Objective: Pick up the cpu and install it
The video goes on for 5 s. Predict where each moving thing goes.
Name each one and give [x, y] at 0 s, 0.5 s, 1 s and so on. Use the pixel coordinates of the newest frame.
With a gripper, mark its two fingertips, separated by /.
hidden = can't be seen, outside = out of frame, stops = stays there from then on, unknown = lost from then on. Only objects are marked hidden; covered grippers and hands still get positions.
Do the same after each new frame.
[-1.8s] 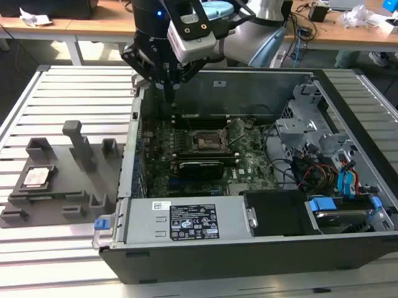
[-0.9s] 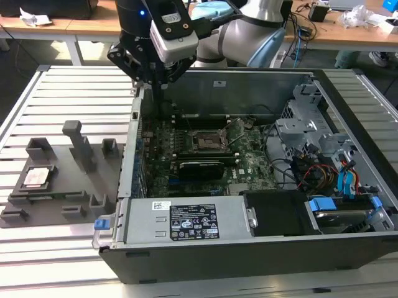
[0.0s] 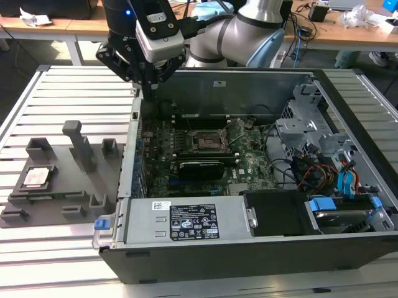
gripper: [150, 99]/[150, 99] [145, 100]/[145, 99] [142, 100]/[142, 100] [140, 100]/[139, 100] [137, 100]/[137, 100] [135, 100]/[134, 100] [132, 100]/[132, 100] [128, 100]/[128, 100] [124, 100]/[124, 100] [122, 100]/[121, 100] [119, 100]/[118, 100]

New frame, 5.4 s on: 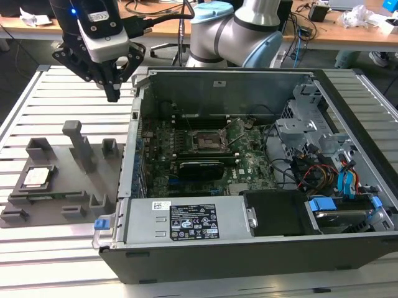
gripper: [116, 100]/[115, 100] [113, 100]/[112, 100] [110, 100]/[109, 100] [106, 100]/[106, 100] [103, 100]/[102, 100] [100, 100]/[99, 100] [96, 100]/[96, 100] [93, 100]/[93, 100] [90, 100]/[90, 100] [87, 100]/[87, 100] [85, 100]/[85, 100]

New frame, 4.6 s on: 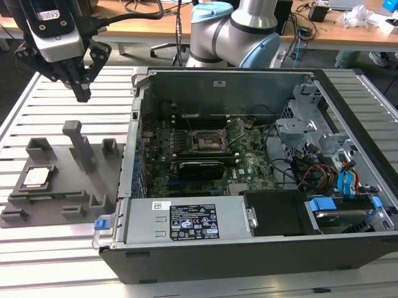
gripper: [87, 100]/[86, 100] [85, 100]/[84, 100] [83, 100]/[82, 100] [81, 100]/[81, 100] [79, 100]/[78, 100] [77, 100]/[77, 100] [73, 100]/[73, 100] [68, 100]/[68, 100] [64, 100]/[64, 100] [61, 100]/[60, 100] [57, 101]/[57, 101]

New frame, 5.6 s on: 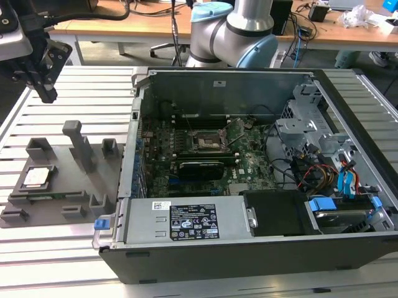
gripper: [52, 101]/[52, 101] [47, 101]/[47, 101] [40, 101]/[39, 101] [30, 101]/[30, 101] [24, 101]/[23, 101] [16, 101]/[16, 101] [10, 101]/[10, 101] [3, 101]/[3, 101] outside outside outside

